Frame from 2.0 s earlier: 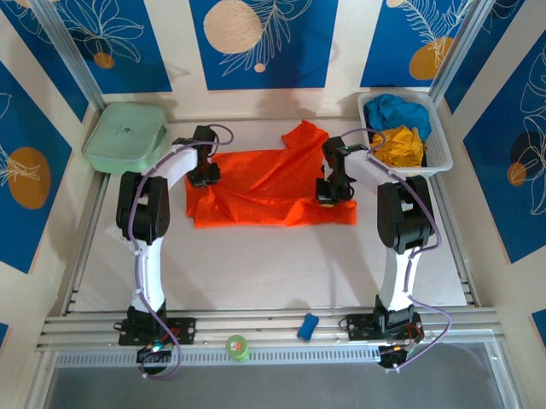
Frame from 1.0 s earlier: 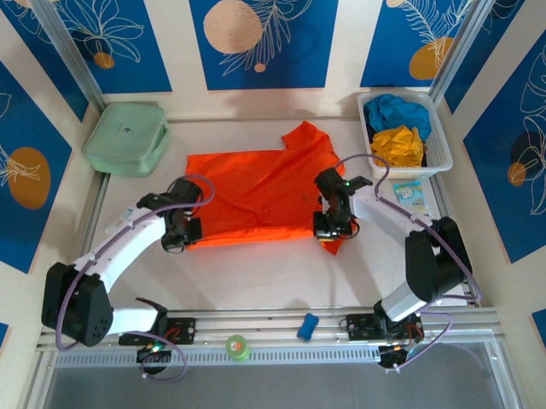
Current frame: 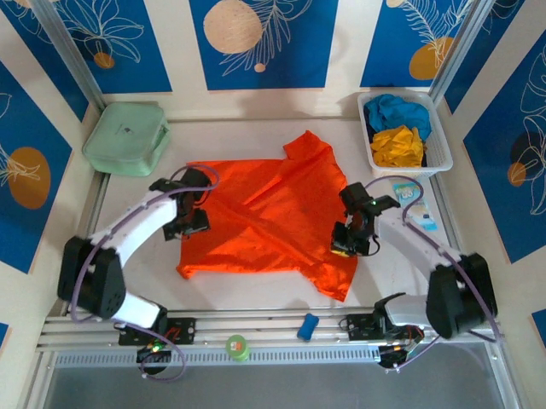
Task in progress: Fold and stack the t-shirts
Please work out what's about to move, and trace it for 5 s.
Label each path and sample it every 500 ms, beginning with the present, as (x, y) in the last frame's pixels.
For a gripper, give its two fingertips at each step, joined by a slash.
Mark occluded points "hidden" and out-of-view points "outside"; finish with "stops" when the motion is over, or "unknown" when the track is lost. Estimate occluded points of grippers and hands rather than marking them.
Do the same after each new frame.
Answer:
orange t-shirt: (274, 215) (278, 209) (282, 204) (286, 199) (277, 210) stops
robot's left gripper: (176, 235)/(199, 230) (194, 210)/(212, 207) (199, 200)/(220, 197) (197, 224)/(218, 222) (196, 256)/(217, 255) (188, 209)/(216, 207) (178, 165)/(194, 162) (182, 168)/(196, 167) (192, 166)/(194, 165) (193, 167)/(193, 167) (192, 161)/(192, 161)
robot's right gripper: (337, 252)/(340, 252) (348, 229)/(348, 229) (352, 215)/(353, 216) (333, 222)/(334, 222) (322, 271)/(322, 271) (321, 246)/(323, 247) (330, 235)/(331, 235) (333, 240)/(335, 240) (335, 220)/(342, 223) (331, 160)/(349, 162) (336, 169)/(346, 169)

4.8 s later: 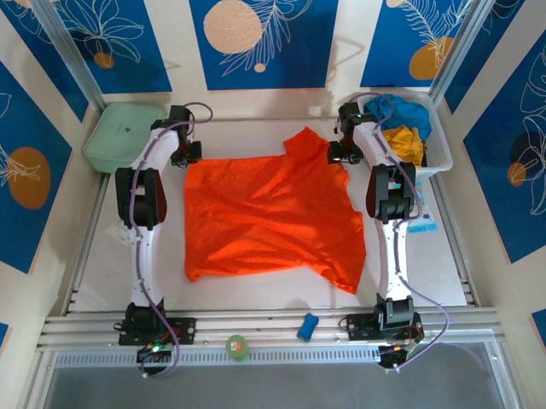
orange t-shirt: (276, 213) (276, 214) (274, 217) (270, 222) (268, 225) (268, 226) (268, 226) (271, 213) (279, 179) (281, 180) (271, 211)
robot's left gripper: (192, 162)/(193, 162) (191, 163)/(191, 163) (189, 165)/(189, 165) (187, 170)/(187, 170) (184, 174)/(184, 174) (184, 172)/(184, 172) (184, 172)/(184, 172) (182, 164)/(183, 164) (159, 119)/(160, 119) (114, 127)/(115, 127) (93, 135)/(94, 135)
robot's right gripper: (335, 163)/(348, 163) (339, 167)/(339, 167) (338, 166)/(338, 166) (322, 206)/(322, 206) (320, 191)/(334, 194) (316, 169)/(330, 172) (316, 173)/(324, 175) (328, 151)/(328, 151) (367, 106)/(368, 106) (438, 133)/(438, 133) (440, 144)/(440, 144)

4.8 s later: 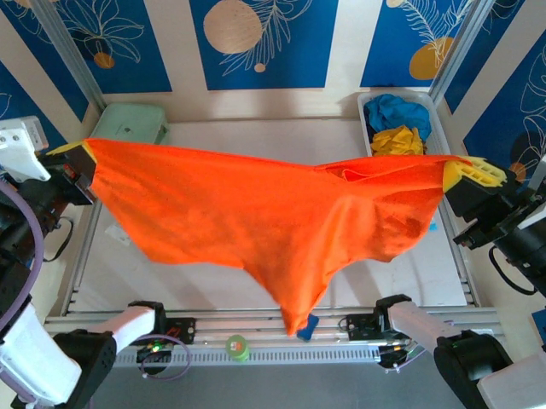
orange t-shirt: (273, 215) (268, 206) (264, 197) (263, 193) (263, 199) (262, 207) (262, 209) (262, 209) (262, 209) stops
robot's left gripper: (86, 140)/(87, 140) (117, 119)/(118, 119) (171, 134)/(172, 134) (182, 136)/(182, 136) (180, 150)/(180, 150) (180, 166)/(181, 166) (170, 176)/(187, 175) (151, 156)/(178, 153) (141, 166)/(168, 159) (135, 198)/(166, 189) (147, 251)/(163, 241)
robot's right gripper: (451, 154)/(451, 154) (392, 99)/(392, 99) (335, 106)/(335, 106) (335, 121)/(335, 121) (334, 137)/(334, 137) (333, 177)/(333, 177) (326, 190)/(339, 190) (309, 156)/(312, 156) (301, 193)/(301, 193) (298, 198)/(299, 198) (311, 167)/(317, 167)

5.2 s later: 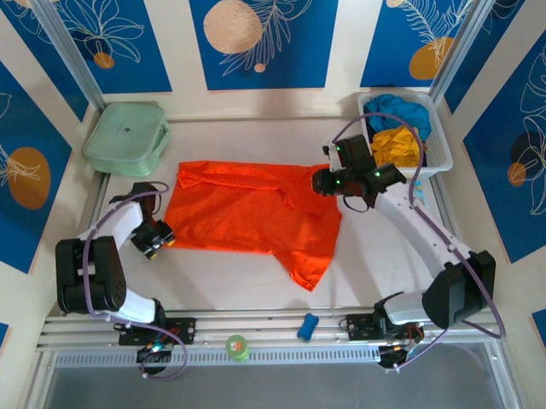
orange t-shirt: (258, 213) (256, 214) (254, 215) (253, 216) (256, 216) (258, 216) (259, 217) (257, 214) (254, 208) (251, 203) (248, 198)
robot's left gripper: (156, 254)/(167, 245) (156, 251)/(166, 242) (161, 249)/(166, 245) (162, 247)/(163, 247) (168, 240)/(168, 240) (174, 222)/(175, 222) (172, 217)/(172, 217) (167, 221)/(167, 221) (158, 205)/(158, 205) (159, 193)/(159, 193) (163, 188)/(163, 188)
robot's right gripper: (317, 182)/(325, 181) (325, 189)/(333, 188) (316, 194)/(327, 192) (306, 215)/(317, 202) (315, 284)/(313, 266) (306, 295)/(303, 280) (305, 296)/(304, 290) (305, 273)/(305, 273) (310, 235)/(311, 234) (313, 202)/(314, 202) (312, 190)/(312, 189)

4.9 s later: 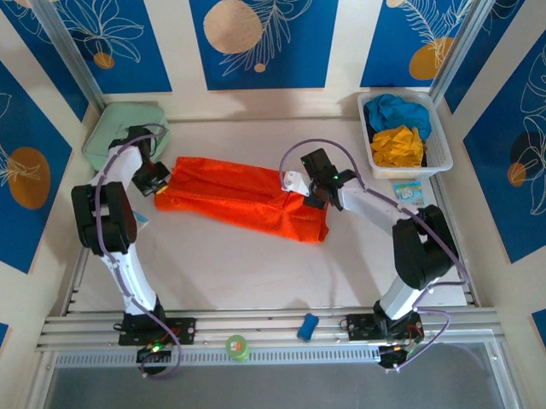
robot's left gripper: (162, 190)/(163, 190) (159, 189)/(170, 181) (153, 184)/(174, 172) (164, 194)/(180, 188) (169, 193)/(185, 189) (172, 182)/(190, 178) (189, 166)/(204, 164) (188, 181)/(202, 179) (188, 210)/(203, 208) (208, 245)/(229, 239) (202, 219)/(227, 211)
robot's right gripper: (313, 190)/(313, 190) (311, 190)/(311, 190) (312, 184)/(318, 178) (299, 197)/(306, 194) (285, 193)/(290, 192) (285, 184)/(291, 183) (300, 214)/(303, 214) (298, 215)/(299, 215) (300, 189)/(302, 189) (297, 165)/(299, 165) (296, 163)/(299, 164)

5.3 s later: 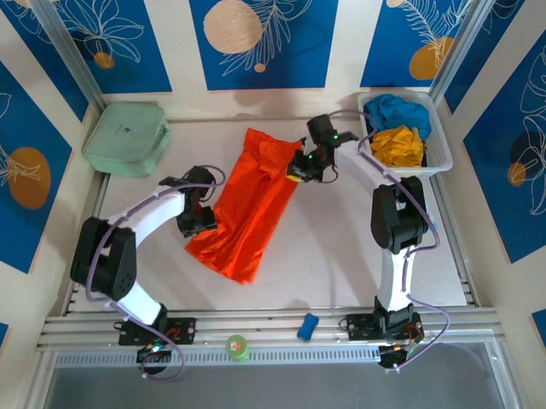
orange t-shirt: (250, 204) (256, 204) (261, 203) (264, 203) (267, 203) stops
robot's left gripper: (196, 233)/(210, 229) (198, 248)/(209, 244) (221, 267)/(232, 261) (226, 263)/(245, 254) (201, 182)/(237, 186) (198, 136)/(232, 166) (230, 197)/(233, 236) (243, 247)/(233, 276) (241, 255)/(231, 278) (236, 266)/(226, 282) (234, 264)/(226, 278)
robot's right gripper: (290, 176)/(292, 177) (279, 188)/(281, 189) (286, 178)/(287, 178) (286, 173)/(292, 174) (299, 115)/(315, 106) (325, 178)/(353, 142) (318, 261)/(315, 224) (315, 277)/(307, 255) (310, 274)/(302, 256) (310, 274)/(305, 263) (309, 274)/(305, 264)

